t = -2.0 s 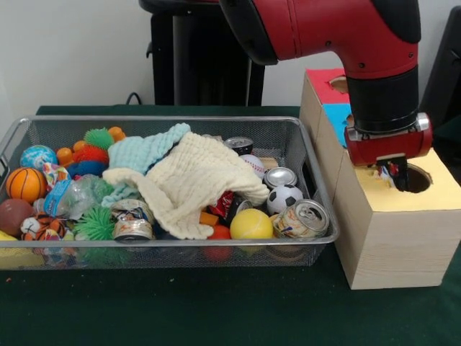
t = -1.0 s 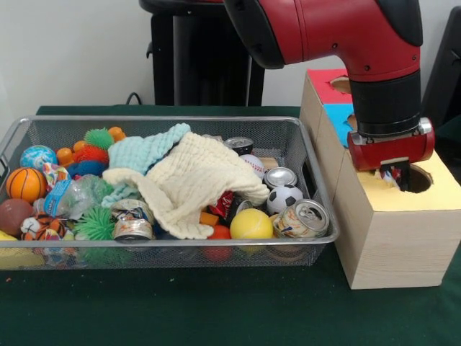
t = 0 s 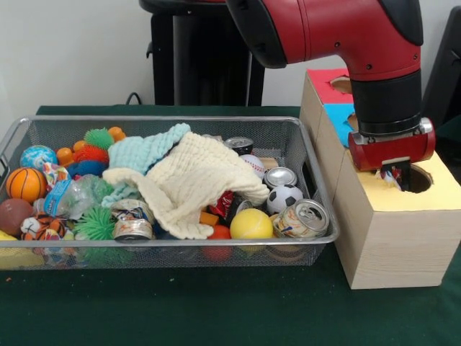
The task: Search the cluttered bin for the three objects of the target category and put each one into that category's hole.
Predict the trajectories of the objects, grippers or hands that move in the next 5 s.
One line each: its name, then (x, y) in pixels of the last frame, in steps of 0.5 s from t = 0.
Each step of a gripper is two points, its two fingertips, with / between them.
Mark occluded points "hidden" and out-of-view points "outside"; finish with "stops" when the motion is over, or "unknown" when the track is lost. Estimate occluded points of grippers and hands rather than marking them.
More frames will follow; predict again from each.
robot gripper: (399, 200)/(406, 200) (399, 200)/(406, 200) (399, 200)/(406, 200) (399, 200)/(406, 199) (401, 199)/(407, 198) (406, 196)/(414, 195) (407, 193)/(415, 192) (405, 191)/(414, 191) (404, 190)/(413, 190) (401, 189)/(418, 190) (397, 186)/(425, 187)

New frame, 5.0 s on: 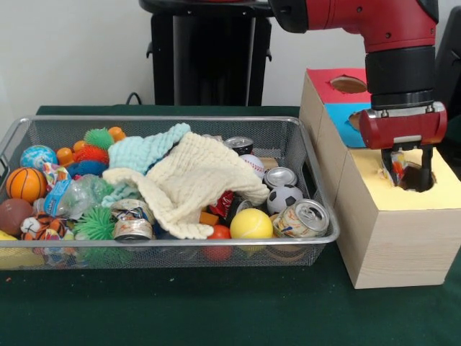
colorful polka-dot cloth: (397, 180) (397, 180) (396, 180) (396, 180) (396, 180) (397, 179) (398, 173) (400, 168) (400, 173) hidden hidden
robot gripper: (397, 186)/(425, 187) (398, 185)/(421, 187) (401, 185)/(410, 186) (401, 185)/(410, 185) (401, 185)/(410, 185) (401, 184)/(410, 185) (402, 179)/(411, 179) (404, 164)/(413, 164) (405, 147)/(415, 147) (410, 132)/(419, 132) (414, 117)/(423, 117)

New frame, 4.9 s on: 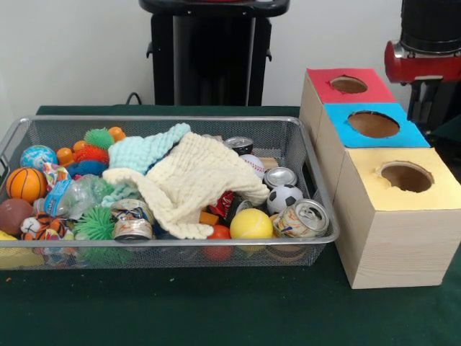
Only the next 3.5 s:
robot gripper: (413, 122)/(422, 122) (418, 98)/(428, 98) (388, 83)/(399, 83) (348, 99)/(360, 99) (354, 77)/(366, 77) (355, 60)/(367, 60) (300, 65)/(312, 65) (248, 72)/(259, 72)

